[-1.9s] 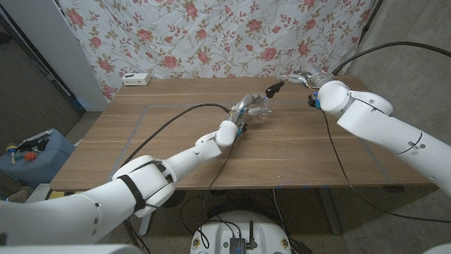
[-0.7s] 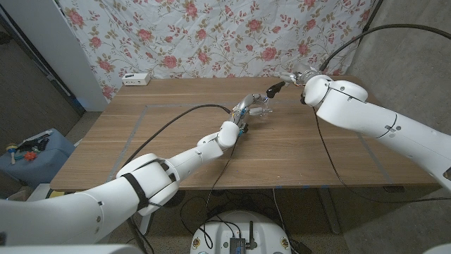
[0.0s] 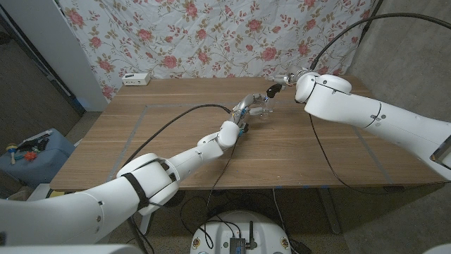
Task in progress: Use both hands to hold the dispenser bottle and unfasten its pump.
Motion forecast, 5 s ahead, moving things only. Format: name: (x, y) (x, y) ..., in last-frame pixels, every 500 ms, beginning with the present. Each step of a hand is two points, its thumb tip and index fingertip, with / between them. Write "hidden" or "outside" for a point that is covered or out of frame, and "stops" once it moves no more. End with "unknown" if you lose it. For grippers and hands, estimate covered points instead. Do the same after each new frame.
right robot hand: (268, 78)/(276, 78) (268, 81)/(276, 79) (269, 83)/(277, 81) (269, 85)/(278, 82) (269, 86)/(278, 82) (270, 86)/(279, 81) (271, 87)/(280, 81) stops

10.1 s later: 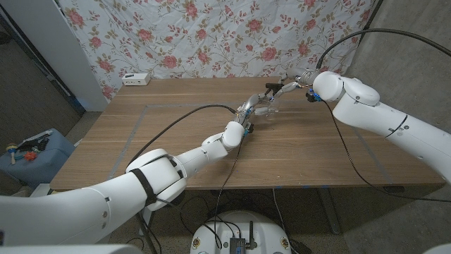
black spray pump with tube: (274, 92) (275, 92) (274, 92) (275, 92) (275, 92) (276, 91) (276, 90) (277, 88) (278, 86) (278, 84) (279, 82)
right robot hand: (276, 96)/(280, 81) (276, 97)/(280, 82) (275, 97)/(280, 82) (275, 97)/(279, 83) (275, 97)/(280, 83) (276, 96)/(281, 82) (276, 95)/(282, 81) (277, 93)/(283, 80) (277, 92)/(285, 78) (278, 90)/(286, 75) (278, 87)/(287, 73)

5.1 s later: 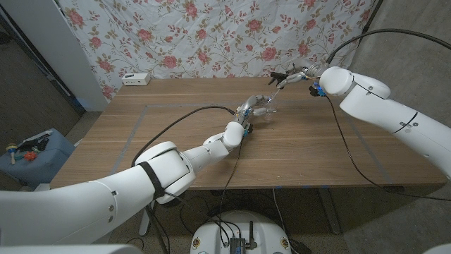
black spray pump with tube: (280, 81) (281, 78) (283, 77) (284, 76) (287, 73) (289, 71) (290, 69) (292, 67) (294, 65) (296, 66) (299, 67)
left robot hand: (276, 111)/(270, 100) (276, 111)/(270, 100) (276, 111)/(270, 100) (276, 112)/(270, 101) (276, 113)/(271, 102) (276, 113)/(271, 102) (276, 113)/(271, 102) (275, 113)/(269, 102) (273, 113)/(268, 102) (270, 112)/(264, 101) (267, 110)/(261, 100)
right robot hand: (278, 87)/(287, 73) (280, 84)/(288, 71) (281, 83)/(290, 68) (283, 82)/(292, 67) (285, 80)/(295, 66) (286, 78)/(297, 63) (287, 76)/(298, 61) (288, 74)/(300, 58) (290, 73)/(302, 57) (293, 73)/(305, 58) (296, 73)/(308, 59)

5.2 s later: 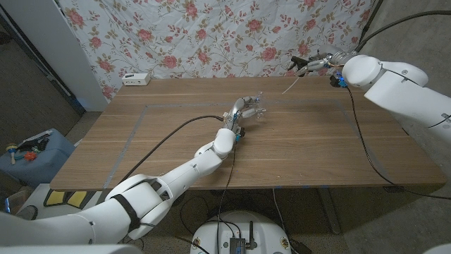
clear plastic bottle: (259, 107) (256, 105) (252, 105) (247, 105) (245, 106) (244, 108) (244, 110) stops
black spray pump with tube: (300, 67) (297, 69) (294, 72) (291, 74) (289, 75) (287, 77) (286, 79) (285, 80) stops
left robot hand: (266, 110)/(259, 99) (262, 109)/(255, 99) (258, 109)/(251, 99) (253, 109)/(245, 99) (250, 110)/(243, 99) (249, 112)/(243, 102) (249, 113)/(243, 104) stops
right robot hand: (297, 73)/(309, 59) (295, 75)/(307, 61) (293, 78)/(304, 64) (290, 80)/(301, 67) (288, 81)/(298, 68) (286, 83)/(296, 71) (284, 85)/(294, 73) (283, 86)/(293, 74) stops

